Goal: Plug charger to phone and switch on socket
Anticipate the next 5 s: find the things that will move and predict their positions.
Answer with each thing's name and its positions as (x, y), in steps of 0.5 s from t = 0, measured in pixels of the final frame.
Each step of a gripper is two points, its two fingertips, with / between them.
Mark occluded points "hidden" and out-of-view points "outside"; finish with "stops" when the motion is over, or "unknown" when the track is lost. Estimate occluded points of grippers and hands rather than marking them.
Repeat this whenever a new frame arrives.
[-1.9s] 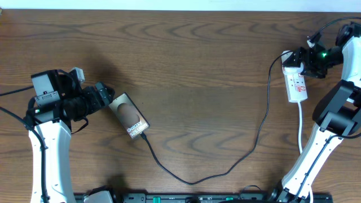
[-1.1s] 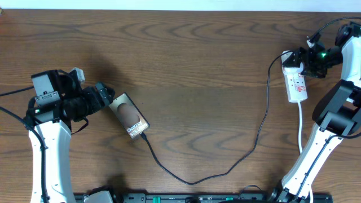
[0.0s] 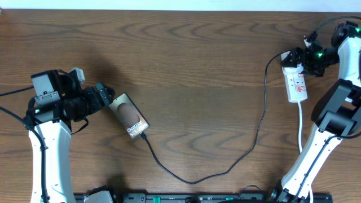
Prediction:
robot's right gripper: (281, 65)/(299, 72) (282, 64)/(299, 72) (289, 68)/(306, 79) (287, 66)/(303, 76) (285, 65)/(300, 74) (285, 64)/(300, 74) (284, 64)/(299, 73) (286, 64)/(302, 75) (310, 50)/(333, 65) (318, 41)/(342, 60) (318, 41)/(342, 60)

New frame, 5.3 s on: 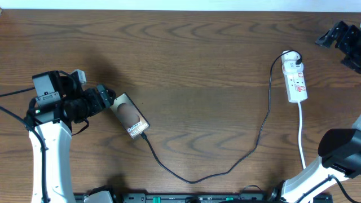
robot's left gripper: (95, 104)/(115, 93) (98, 91)/(127, 90) (91, 104)/(120, 103) (91, 112)/(119, 110) (91, 117)/(117, 114) stops
robot's right gripper: (318, 41)/(342, 60) (319, 41)/(342, 60) (319, 41)/(342, 60) (318, 41)/(342, 60) (318, 41)/(342, 60) (318, 41)/(342, 60) (318, 41)/(342, 60) (324, 34)/(349, 52) (292, 20)/(324, 28) (284, 86)/(316, 93) (271, 112)/(302, 116)

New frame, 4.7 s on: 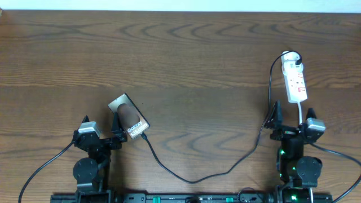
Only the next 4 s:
robot's right gripper: (277, 103)/(308, 108) (270, 114)/(302, 116) (268, 115)/(300, 115) stops

